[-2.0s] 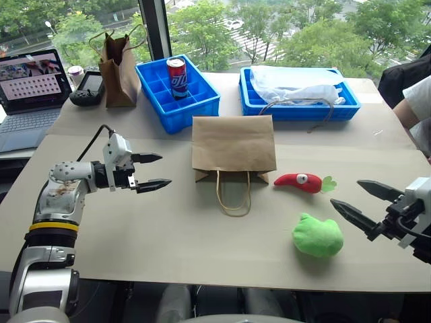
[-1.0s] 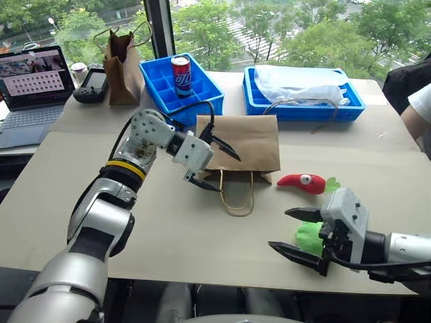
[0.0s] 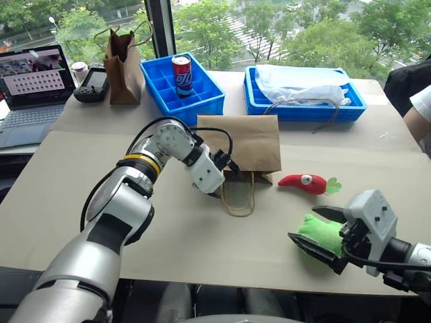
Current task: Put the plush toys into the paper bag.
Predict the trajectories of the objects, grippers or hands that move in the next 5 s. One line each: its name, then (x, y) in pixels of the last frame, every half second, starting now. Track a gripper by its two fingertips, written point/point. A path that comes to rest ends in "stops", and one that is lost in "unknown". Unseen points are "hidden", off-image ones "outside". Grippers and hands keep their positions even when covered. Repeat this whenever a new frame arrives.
brown paper bag: (237, 149) (238, 149) (233, 157) (221, 170) (219, 170) (220, 172) (220, 169) (215, 153) (207, 149) (212, 153) (215, 146)
left gripper: (223, 199)/(242, 177) (230, 180)/(239, 175) (244, 179)/(244, 176) (258, 187)/(258, 184) (258, 182)/(257, 179) (259, 187)/(258, 184) (257, 175)/(257, 172) (236, 113)/(236, 110) (210, 98)/(209, 95) (222, 110)/(222, 107) (227, 127)/(226, 125)
right gripper: (288, 233)/(311, 208) (280, 239)/(301, 218) (256, 215)/(271, 207) (250, 199)/(256, 197) (243, 196)/(247, 194) (247, 192)/(251, 190) (237, 194)/(240, 192) (234, 193)/(238, 192) (234, 194)/(238, 192) (236, 199)/(240, 196) (254, 179)/(272, 168)

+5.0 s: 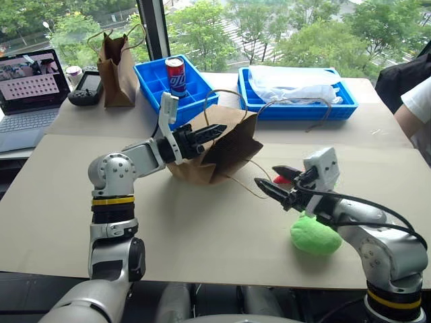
brown paper bag: (215, 146) (214, 147) (217, 152) (221, 157) (227, 161) (229, 159) (235, 170) (238, 171) (234, 173) (230, 176) (230, 175)
red chili plush toy: (304, 182) (304, 182) (304, 182) (305, 161) (257, 166) hidden hidden hidden hidden hidden hidden
green round plush toy: (318, 236) (318, 236) (318, 236) (318, 236) (318, 236) (318, 236) (318, 236) (322, 236) (286, 213) (251, 190) (234, 188)
left gripper: (227, 127)/(226, 125) (231, 130)/(230, 128) (235, 133)/(234, 131) (243, 141)/(242, 139) (255, 140)/(254, 138) (256, 139)/(255, 137) (268, 154)/(267, 152) (272, 160)/(271, 158) stops
right gripper: (254, 179)/(272, 168) (297, 178)/(314, 168) (306, 179)/(315, 174) (312, 157)/(317, 154) (260, 161)/(265, 157) (236, 174)/(255, 151) (309, 225)/(326, 196) (319, 242)/(325, 232) (285, 219)/(292, 208) (251, 196)/(258, 184) (268, 192)/(285, 170)

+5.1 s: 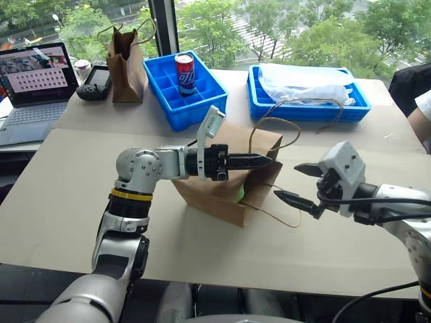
brown paper bag: (230, 175) (229, 172) (228, 167) (230, 167) (223, 171) (232, 158) (211, 165) (203, 167) (195, 165) (185, 159) (182, 160)
green round plush toy: (232, 188) (234, 184) (236, 180) hidden hidden hidden (200, 182) (197, 181) (195, 180) hidden hidden
left gripper: (273, 161)/(271, 159) (270, 159)/(269, 157) (263, 150)/(262, 148) (246, 123)/(245, 121) (237, 127)/(236, 125) (248, 106)/(246, 104) (224, 139)/(222, 137) (195, 145)/(194, 137) (163, 138)/(165, 123) (147, 108)/(154, 101) (135, 157)/(137, 146)
right gripper: (273, 192)/(294, 168) (287, 200)/(299, 186) (287, 185)/(290, 182) (263, 128)/(266, 126) (249, 129)/(251, 126) (256, 112)/(258, 109) (244, 154)/(247, 150) (240, 164)/(248, 140) (244, 163)/(258, 121) (261, 145)/(277, 108) (249, 155)/(259, 133)

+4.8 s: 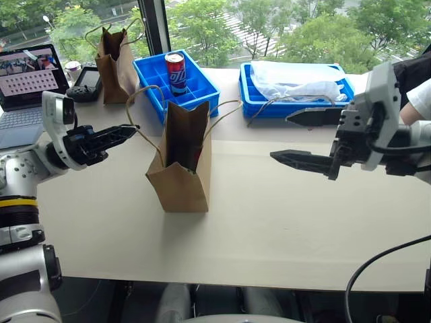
brown paper bag: (182, 160) (182, 160) (187, 159) (197, 163) (207, 167) (210, 168) (210, 167) (210, 164) (209, 162) (219, 165) (231, 175)
left gripper: (137, 130)/(140, 127) (131, 199)/(133, 176) (178, 194)/(170, 174) (187, 192)/(176, 172) (196, 191)/(183, 171) (200, 186)/(189, 171) (206, 176)/(199, 170) (204, 169)/(200, 165) (194, 159)/(191, 156) (197, 155)/(195, 152) (207, 163)/(206, 159)
right gripper: (270, 154)/(286, 119) (217, 157)/(219, 154) (195, 164)/(197, 161) (189, 167)/(191, 164) (183, 171)/(185, 168) (187, 174)/(189, 172) (191, 176)/(193, 173) (199, 178)/(201, 175) (213, 183)/(215, 181) (248, 205)/(251, 202) (282, 216)/(284, 214)

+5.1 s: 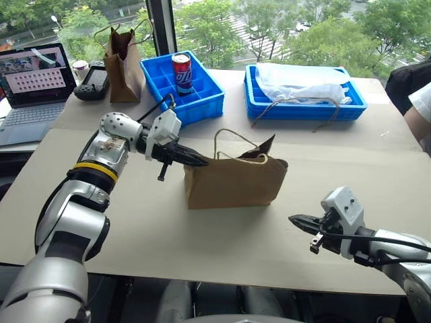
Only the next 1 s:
brown paper bag: (234, 177) (242, 182) (238, 183)
right gripper: (288, 219)/(291, 217) (297, 224)/(300, 221) (306, 225)/(309, 223)

